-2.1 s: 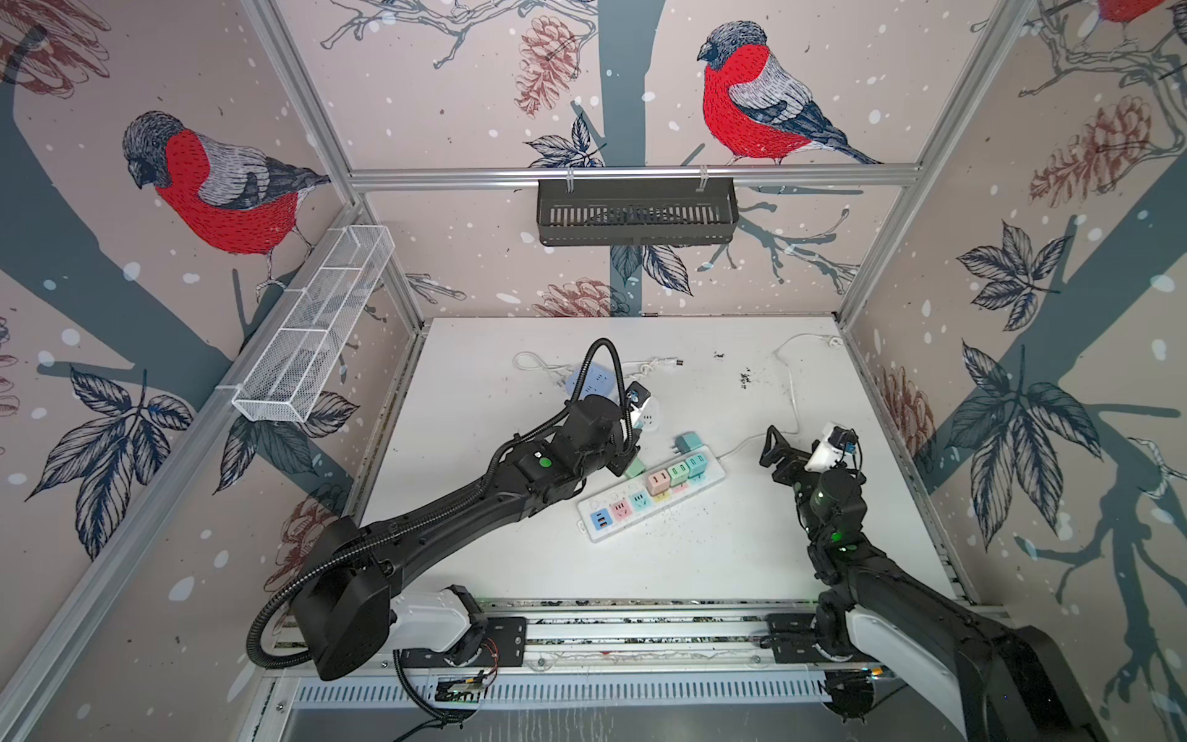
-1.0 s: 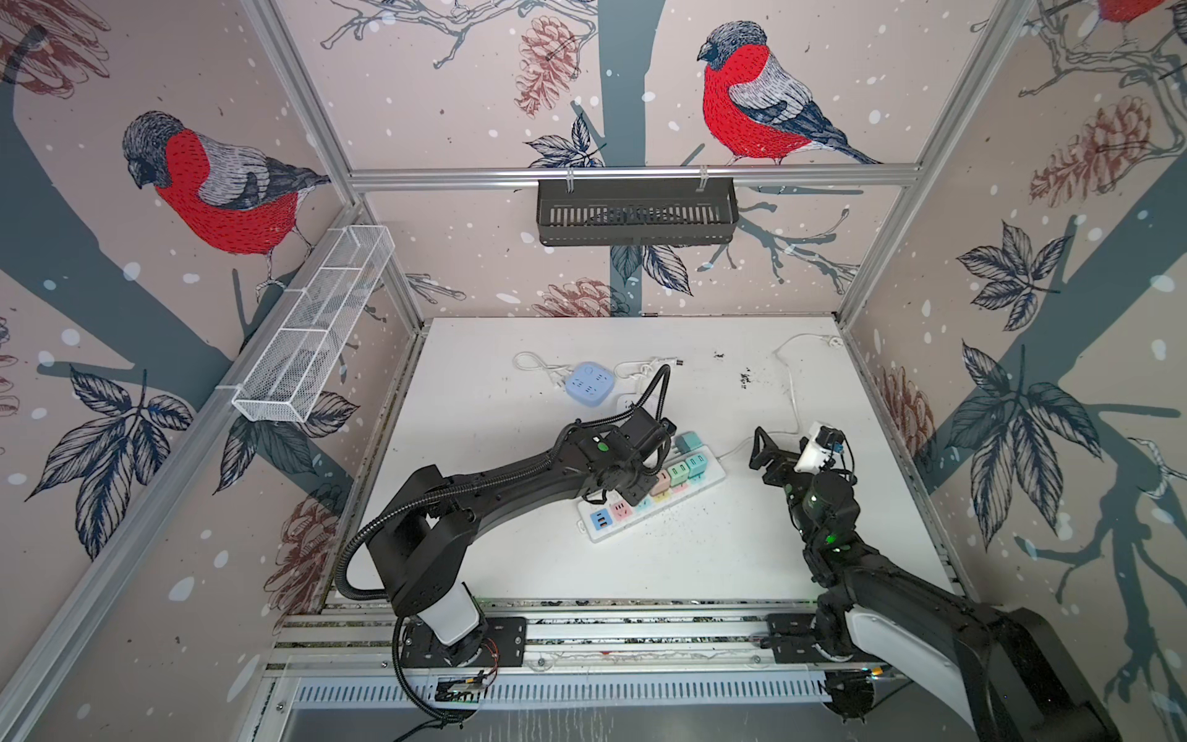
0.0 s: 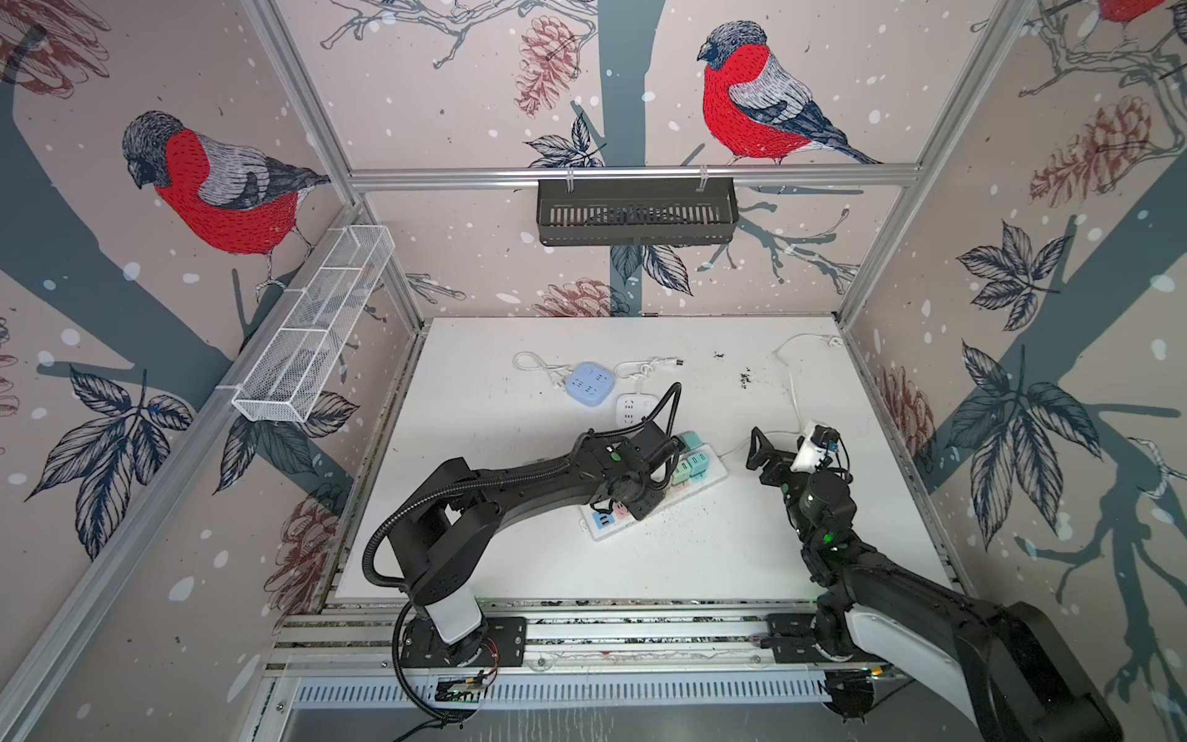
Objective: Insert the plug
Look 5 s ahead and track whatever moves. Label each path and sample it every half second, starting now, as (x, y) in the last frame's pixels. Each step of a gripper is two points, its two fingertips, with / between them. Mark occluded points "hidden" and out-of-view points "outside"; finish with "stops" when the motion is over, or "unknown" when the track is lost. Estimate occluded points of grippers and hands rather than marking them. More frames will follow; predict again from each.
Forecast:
left gripper: (640, 482)/(655, 497) (640, 482)/(655, 496) (640, 480)/(655, 495) (642, 479)/(657, 493) (643, 477)/(658, 492) (644, 474)/(664, 492) (639, 450)/(672, 474) (595, 400)/(634, 417) (537, 385)/(579, 391) (516, 382)/(559, 385) (504, 382)/(548, 383)
right gripper: (755, 427)/(807, 430) (755, 427)/(807, 430) (755, 426)/(807, 430) (754, 426)/(806, 429) (753, 425)/(805, 429) (753, 425)/(805, 429) (753, 424)/(804, 427) (728, 426)/(763, 417) (682, 434)/(688, 407) (652, 451)/(650, 422) (626, 471)/(620, 443)

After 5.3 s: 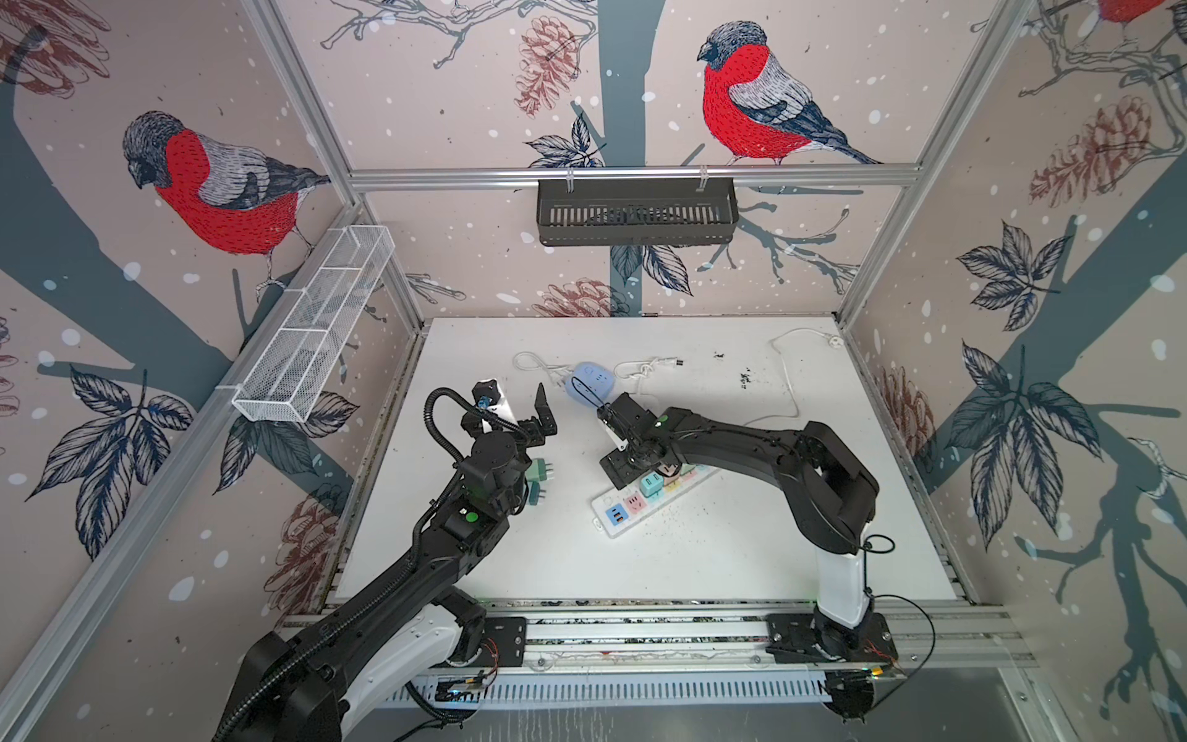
long white power strip: (662, 484) (662, 484) (662, 484) (663, 485) (676, 494) (685, 496) stops
light teal plug: (651, 484) (651, 484) (651, 484) (652, 485) (669, 495) (679, 496) stops
light green plug: hidden hidden hidden hidden (608, 471) (608, 471) (608, 471) hidden hidden (592, 453) hidden
left gripper: (497, 382)/(542, 382) (497, 382)/(542, 381) (482, 384)/(528, 380) (464, 384)/(512, 380) (469, 382)/(518, 380) (470, 382)/(519, 380) (471, 382)/(519, 380) (470, 382)/(518, 380) stops
right gripper: (610, 482)/(603, 456) (611, 483)/(602, 457) (603, 484)/(589, 458) (607, 496)/(590, 472) (630, 504)/(614, 480) (628, 501)/(612, 476) (622, 495)/(606, 469) (610, 486)/(595, 458) (598, 477)/(584, 447) (584, 465)/(569, 437) (585, 464)/(570, 438)

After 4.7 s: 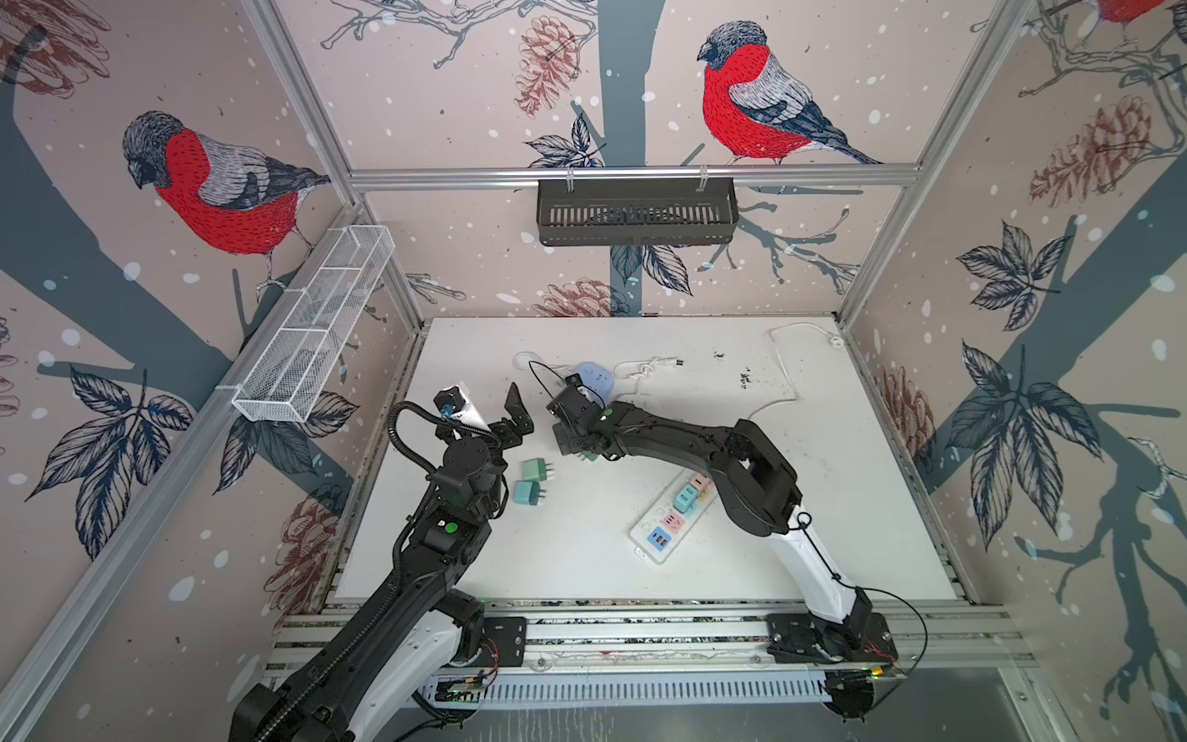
light green plug: (592, 453) hidden hidden hidden hidden (606, 432) (670, 423) (709, 434) (696, 449) (682, 453) (677, 452)
left gripper: (462, 386)/(514, 380) (462, 386)/(514, 380) (462, 387)/(514, 381) (462, 390)/(514, 384) (466, 391)/(517, 386) (466, 408)/(517, 399) (498, 409)/(547, 412) (548, 408)/(589, 433) (598, 419)/(627, 458) (646, 431)/(665, 474) (666, 437)/(682, 471)
right gripper: (579, 460)/(562, 432) (589, 467)/(576, 441) (595, 470)/(585, 447) (595, 467)/(588, 447) (595, 467)/(588, 449) (606, 447)/(601, 429) (660, 431)/(680, 418) (697, 441)/(720, 427) (685, 458)/(708, 438) (673, 464)/(689, 439) (669, 468)/(677, 435)

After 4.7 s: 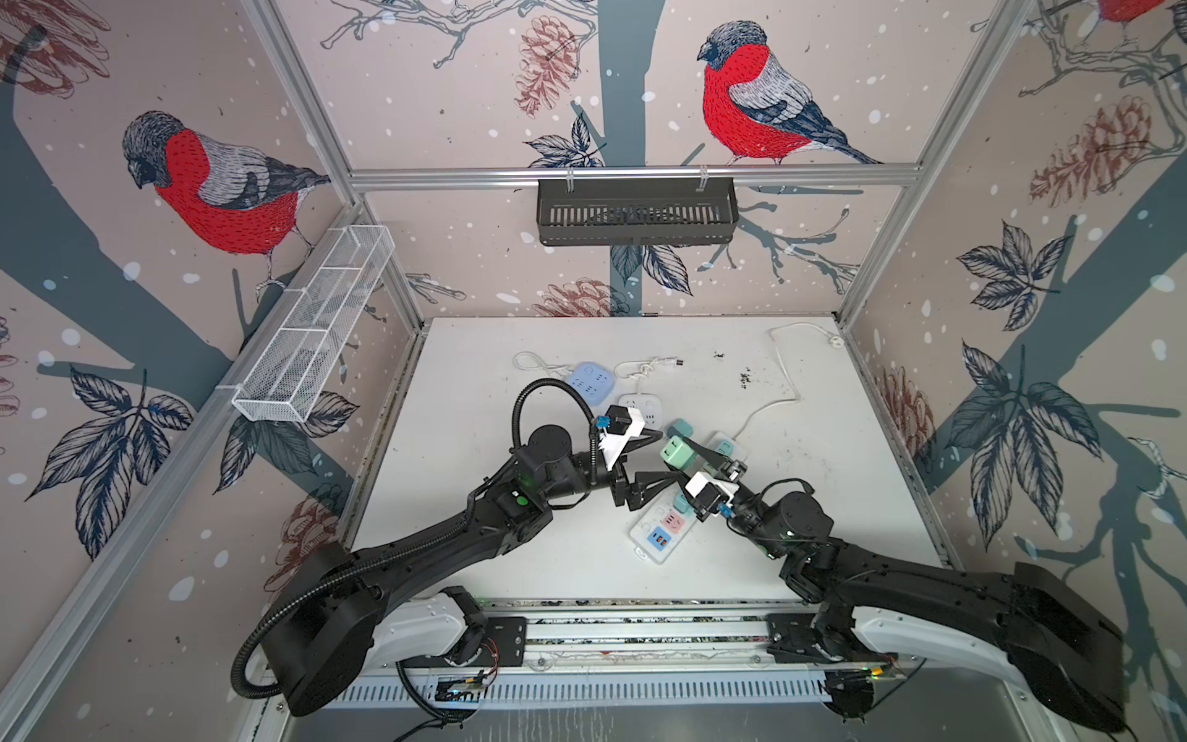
light green plug: (677, 453) (677, 452) (672, 449) (646, 437) (627, 427) hidden hidden hidden hidden hidden hidden
left gripper: (662, 434)/(679, 477) (668, 438)/(684, 467) (668, 439)/(684, 457) (644, 428)/(662, 442) (622, 420)/(642, 432) (625, 436)/(644, 448) (633, 460)/(651, 473) (655, 493)/(672, 506) (652, 503)/(669, 516) (658, 508)/(675, 521) (662, 508)/(678, 521)
right gripper: (670, 466)/(681, 438) (669, 470)/(674, 433) (674, 469)/(686, 427) (720, 446)/(772, 424) (797, 419)/(846, 436) (803, 419)/(849, 439) stops

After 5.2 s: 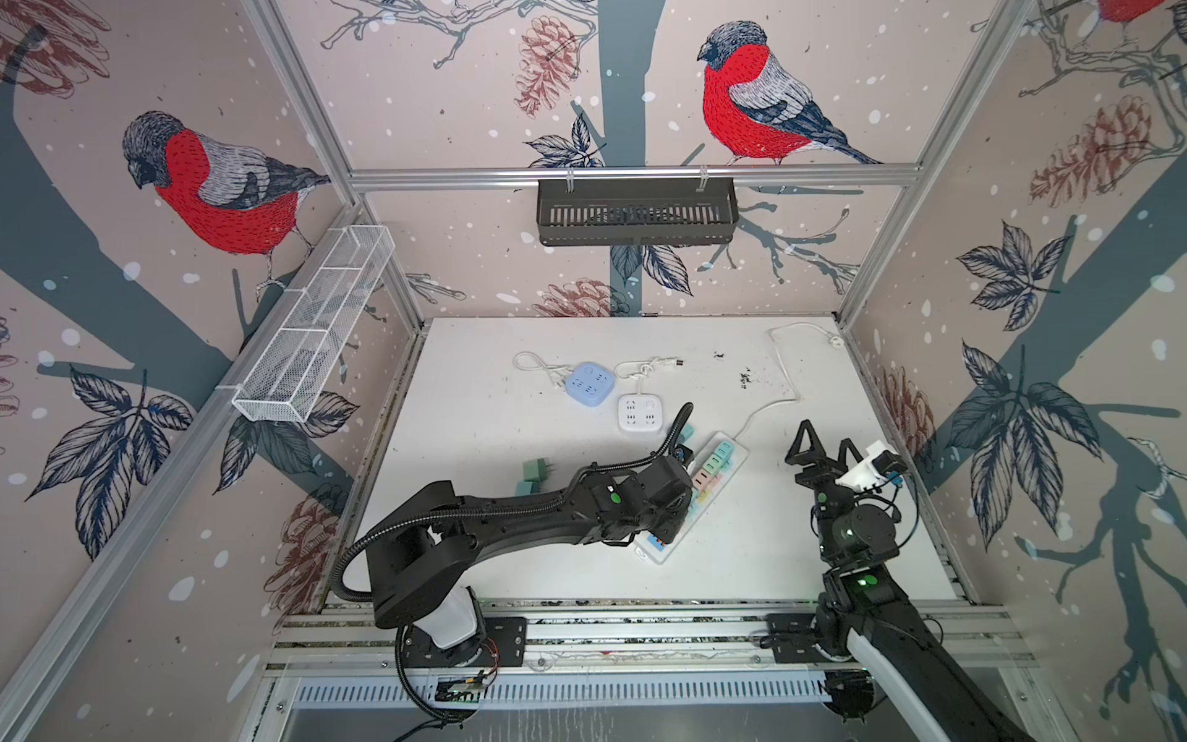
left gripper: (662, 508)/(679, 521) (662, 508)/(679, 521) (664, 506)/(681, 519) (668, 503)/(684, 516) (658, 518)/(675, 531) (660, 517)/(677, 530) (666, 510)/(682, 523) (671, 502)/(688, 515) (673, 497)/(690, 511) (664, 449)/(698, 469) (609, 405)/(658, 421)

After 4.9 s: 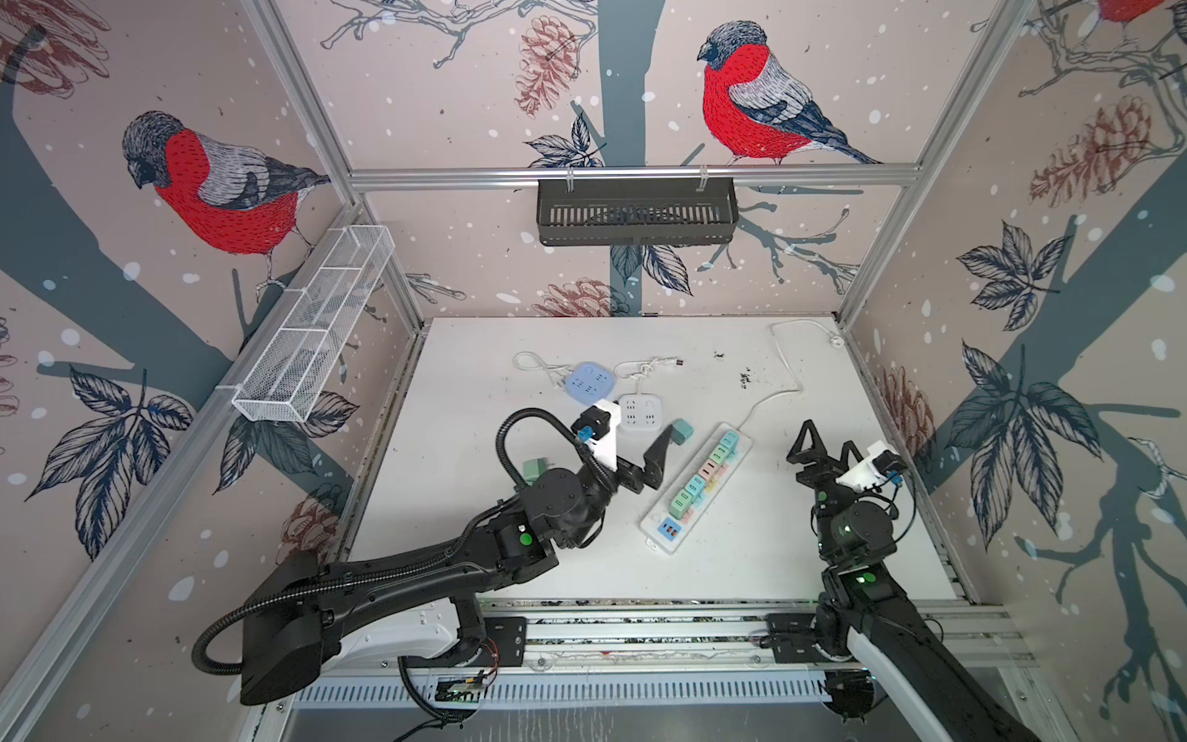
white square socket: (638, 412) (638, 412) (638, 412) (639, 415) (632, 429) (622, 446) (621, 458) stops
left gripper: (623, 406)/(671, 425) (554, 399)/(603, 407) (525, 394)/(573, 397) (513, 392)/(561, 394) stops
right gripper: (809, 419)/(851, 441) (740, 402)/(781, 409) (682, 409)/(693, 386) (645, 412)/(642, 382) (629, 426)/(623, 397) (619, 445)/(611, 417) (618, 454)/(608, 425) (632, 434)/(629, 402) (647, 432)/(650, 400) stops

